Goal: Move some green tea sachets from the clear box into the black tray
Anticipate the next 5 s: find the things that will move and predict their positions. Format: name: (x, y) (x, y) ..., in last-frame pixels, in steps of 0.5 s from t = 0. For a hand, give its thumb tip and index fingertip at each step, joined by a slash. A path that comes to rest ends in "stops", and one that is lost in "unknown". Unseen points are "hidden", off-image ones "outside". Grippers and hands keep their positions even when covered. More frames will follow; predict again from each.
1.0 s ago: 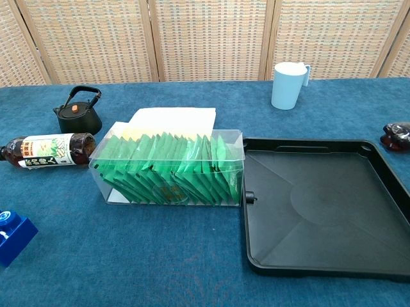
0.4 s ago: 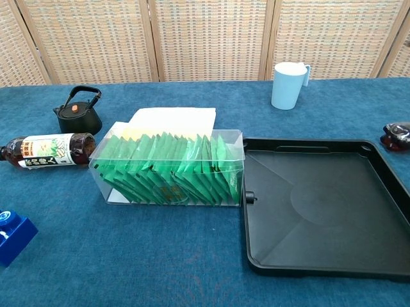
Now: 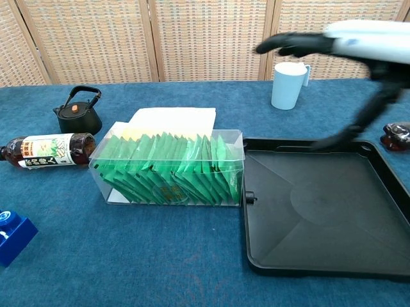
clear plastic box lid: (170, 145) (170, 145) (170, 145) (170, 140) (169, 117) (175, 115) stops
five-fingered robot hand: (311, 147)/(256, 51) (213, 160)/(177, 100) (176, 167)/(149, 124) (180, 159)/(155, 126) (181, 114)/(160, 87) (207, 88)/(193, 69) (216, 112)/(194, 91) (206, 154)/(170, 124) (196, 162)/(167, 137) (192, 167)/(170, 146) (197, 171)/(175, 151)

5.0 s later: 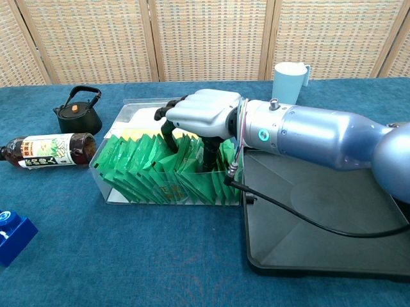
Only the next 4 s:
green tea sachet: (178, 168) (176, 169) (165, 164) (162, 118) (221, 97) (300, 164) (297, 195) stops
green tea sachet: (183, 168) (183, 169) (175, 164) (173, 121) (232, 103) (315, 164) (321, 194) stops
green tea sachet: (189, 169) (189, 170) (183, 164) (184, 122) (245, 105) (335, 168) (365, 207) stops
green tea sachet: (195, 171) (195, 171) (189, 164) (189, 124) (250, 108) (339, 169) (364, 201) stops
five-fingered robot hand: (197, 171)/(176, 152) (186, 155)/(179, 152) (176, 146)/(171, 141) (186, 101)/(182, 93) (247, 80)/(241, 72) (333, 132)/(311, 114) (360, 85)/(301, 44) (361, 6)/(311, 0) outside

